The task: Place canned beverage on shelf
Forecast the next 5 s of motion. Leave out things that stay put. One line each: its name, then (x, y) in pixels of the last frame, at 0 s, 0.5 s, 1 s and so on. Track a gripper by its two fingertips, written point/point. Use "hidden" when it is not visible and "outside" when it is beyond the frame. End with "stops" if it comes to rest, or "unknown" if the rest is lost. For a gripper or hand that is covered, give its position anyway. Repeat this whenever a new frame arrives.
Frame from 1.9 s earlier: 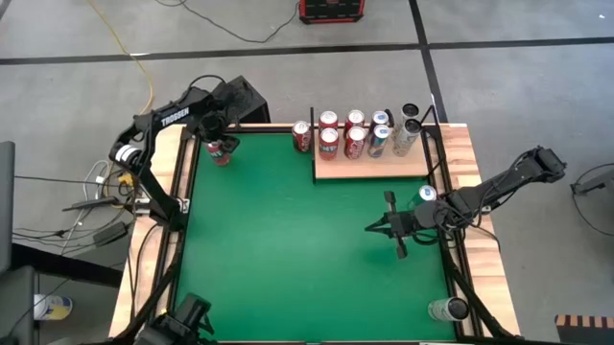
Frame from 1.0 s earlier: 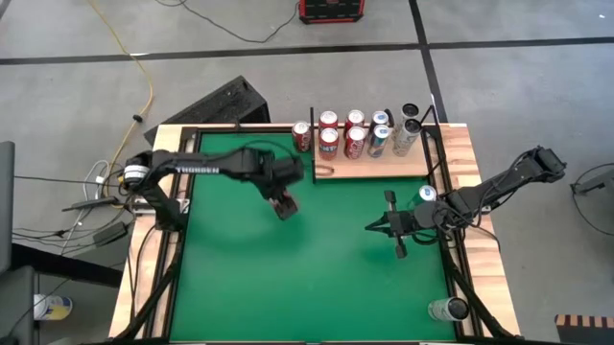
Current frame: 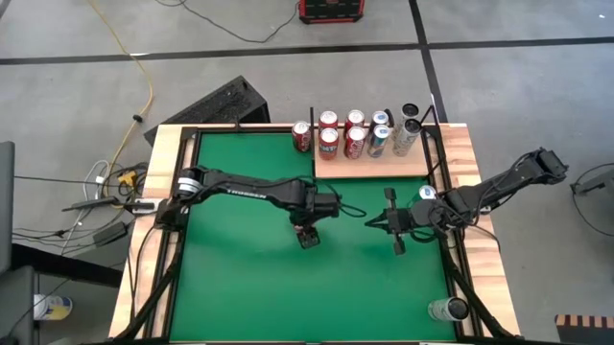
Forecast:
robot's left gripper: (303, 217)/(308, 233) (304, 215)/(311, 238) (291, 203)/(288, 230) (281, 189)/(280, 217) (268, 195)/(267, 222) stops
robot's right gripper: (365, 224)/(365, 223) (365, 224)/(365, 223) (358, 224)/(358, 223) (332, 225)/(332, 221) (300, 229)/(303, 208) (302, 231)/(310, 208) (304, 227)/(314, 205) (297, 231)/(308, 211) (298, 229)/(310, 210) (299, 227)/(311, 210) (308, 226)/(317, 209)

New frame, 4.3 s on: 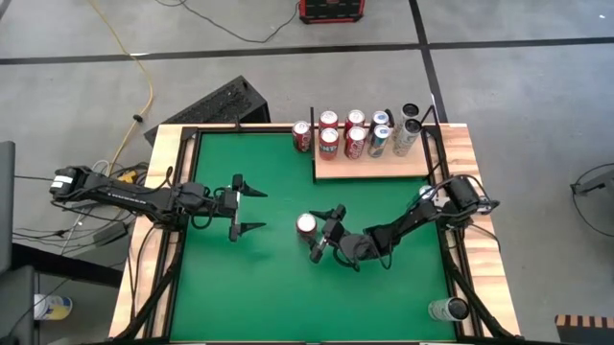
red can with green label: (306, 228) (313, 225) (321, 210) (332, 182) (338, 167) (341, 164) (341, 163) (341, 163) (341, 163) (334, 162) (333, 162)
robot's right gripper: (298, 229)/(310, 210) (300, 229)/(311, 212) (325, 215)/(331, 197) (331, 183)/(333, 165) (334, 166)/(339, 149) (335, 165)/(342, 147) (336, 162)/(343, 142) (345, 180)/(350, 168) (353, 162)/(353, 162) (345, 163)/(346, 162) (344, 171)/(344, 171)

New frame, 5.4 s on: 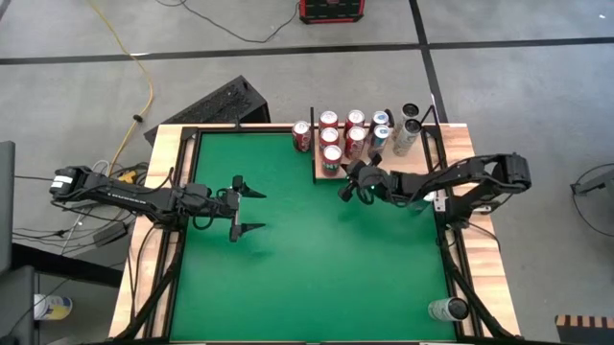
red cola can: (301, 136) (301, 136) (301, 136) (301, 136) (301, 136) (301, 136) (301, 136) (292, 144) (309, 206) (360, 195) (368, 177)
robot's left gripper: (267, 196)/(266, 223) (267, 197)/(266, 223) (266, 190)/(268, 216) (275, 134)/(285, 155) (297, 118)/(305, 136) (300, 117)/(308, 136) (302, 119)/(310, 135) (297, 128)/(301, 143) (315, 189)/(315, 208) (367, 179)/(367, 198) (375, 159)/(378, 178)
robot's right gripper: (342, 165)/(342, 165) (341, 165)/(341, 165) (337, 183)/(337, 183) (337, 201)/(338, 201) (338, 201)/(338, 201) (338, 197)/(339, 196) (338, 198)/(338, 197) (339, 199)/(340, 199) (349, 202)/(350, 202) (368, 191)/(369, 191) (384, 186)/(385, 185)

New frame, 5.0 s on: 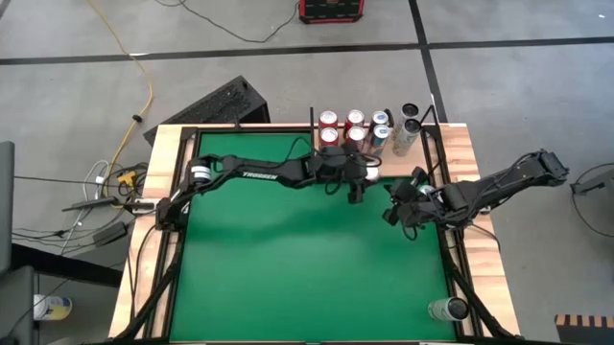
red cola can: (368, 177) (367, 172) (363, 168) (361, 167) (361, 166) (360, 166) (360, 166) (360, 166) (360, 165) (359, 163) (358, 161)
robot's left gripper: (375, 159)/(378, 178) (373, 154)/(376, 172) (369, 150)/(373, 168) (368, 149)/(373, 168) (368, 147)/(373, 168) (368, 146)/(371, 169) (285, 123)/(293, 142) (259, 161)/(261, 168) (248, 177)/(248, 177) stops
robot's right gripper: (384, 186)/(385, 185) (378, 184)/(379, 184) (374, 183)/(375, 182) (373, 182)/(373, 181) (373, 182)/(373, 182) (370, 187)/(370, 186) (364, 181)/(364, 181) (363, 178)/(363, 177) (363, 175)/(363, 175) (363, 169)/(363, 169) (357, 167)/(357, 167)

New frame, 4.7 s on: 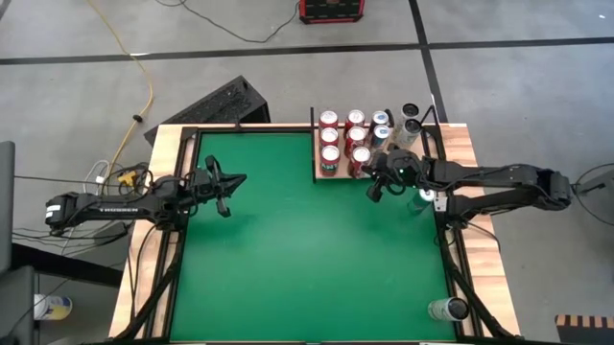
robot's left gripper: (246, 175)/(246, 175) (246, 176)/(246, 176) (246, 176)/(246, 176) (247, 176)/(247, 176) (249, 185)/(249, 185) (249, 184)/(249, 186) (252, 192)/(253, 195) (252, 193)/(253, 196) (252, 191)/(253, 194) (257, 184)/(258, 188) (282, 186)/(283, 190)
robot's right gripper: (362, 168)/(362, 167) (358, 172)/(358, 171) (363, 165)/(363, 165) (374, 176)/(374, 176) (419, 185)/(421, 184) (417, 184)/(426, 180) (414, 206)/(431, 201) (412, 219)/(429, 215) (412, 205)/(428, 200) (416, 191)/(431, 185) (421, 186)/(431, 172)

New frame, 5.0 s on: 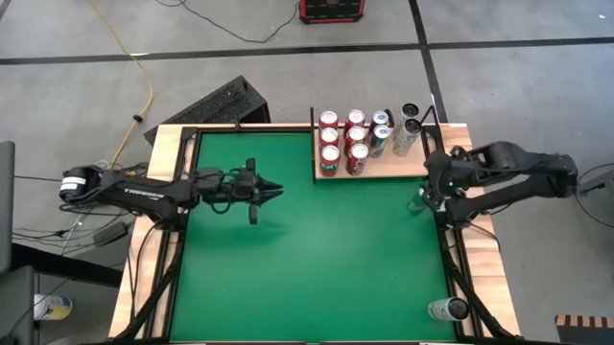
robot's right gripper: (421, 186)/(431, 172) (426, 202)/(426, 184) (422, 195)/(426, 178) (420, 193)/(425, 177) (424, 188)/(431, 173) (422, 188)/(431, 174) (418, 189)/(430, 174) (415, 194)/(433, 180) (422, 200)/(445, 193) (419, 199)/(441, 192) (415, 197)/(437, 191)

